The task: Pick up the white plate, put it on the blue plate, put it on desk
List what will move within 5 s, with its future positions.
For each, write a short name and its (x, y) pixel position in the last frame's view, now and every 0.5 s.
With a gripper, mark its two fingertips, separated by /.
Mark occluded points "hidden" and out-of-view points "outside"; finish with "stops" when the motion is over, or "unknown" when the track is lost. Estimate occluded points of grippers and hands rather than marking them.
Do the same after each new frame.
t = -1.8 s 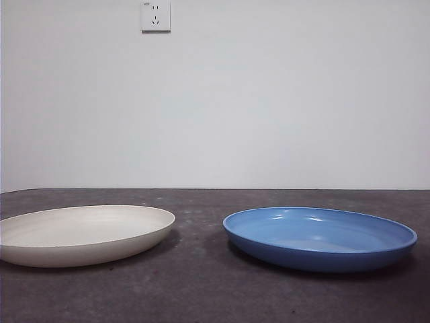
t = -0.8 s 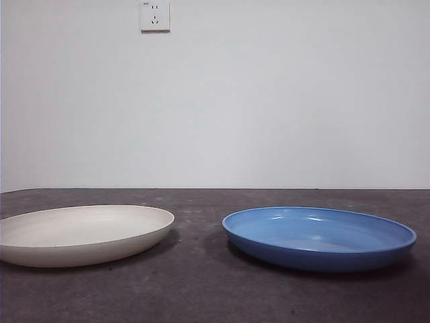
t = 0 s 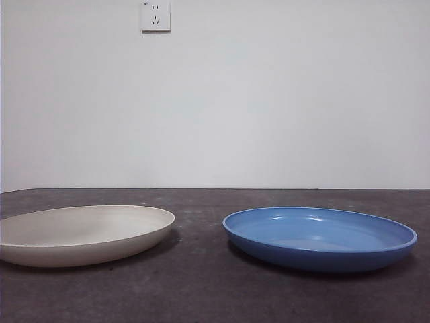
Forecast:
white plate: (83, 236) (83, 236) (83, 236) (83, 236) (83, 236) (83, 236) (83, 236) (83, 236) (83, 236) (87, 234) (90, 224)
left gripper: outside outside outside outside outside (0, 37)/(54, 12) (0, 143)/(53, 118) (0, 207)/(56, 183) (0, 220)/(58, 196) (2, 218)/(43, 211) (5, 221)/(23, 222)

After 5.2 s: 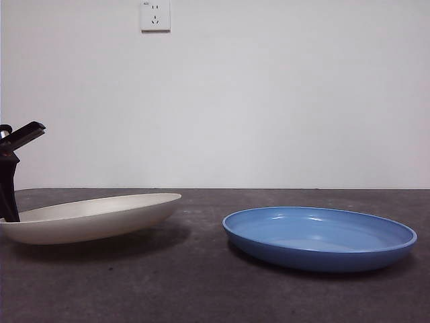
white plate: (90, 218) (125, 165) (190, 127) (258, 136) (318, 177) (321, 203) (327, 219) (324, 225) stops
left gripper: (5, 223)/(17, 223) (39, 170)/(52, 166) (97, 131)/(111, 125) (165, 140)/(177, 135) (223, 176)/(232, 172) (225, 190)/(236, 188) (230, 206)/(241, 206) (230, 212)/(250, 207) (223, 195)/(268, 177) (211, 114)/(258, 99) (192, 7)/(239, 0)

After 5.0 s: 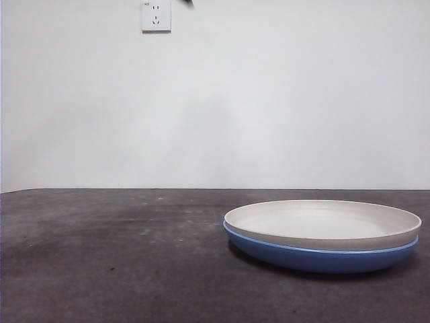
right gripper: outside outside outside outside outside outside (378, 125)/(429, 148) (356, 184)/(424, 209) (342, 202)/(406, 232) (346, 212)/(399, 238) (369, 222)/(398, 234)

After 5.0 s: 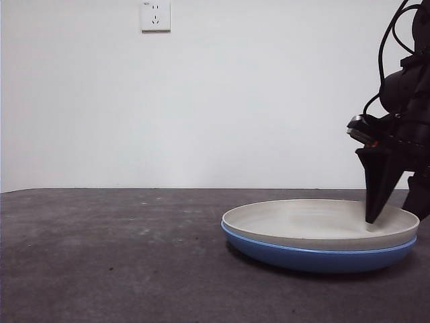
white plate: (321, 227) (321, 227) (319, 228) (307, 202) (259, 197) (212, 186) (208, 214) (207, 225) stops
blue plate: (319, 240) (319, 240) (318, 241) (307, 215) (258, 210) (211, 198) (208, 226) (206, 238) stops
right gripper: (370, 223)/(398, 234) (378, 232)/(400, 235) (380, 233)/(399, 234) (372, 201)/(392, 201) (328, 194)/(351, 194) (283, 185)/(298, 192) (280, 212)/(296, 220) (279, 223)/(295, 231) (281, 213)/(306, 229) (286, 180)/(339, 216) outside

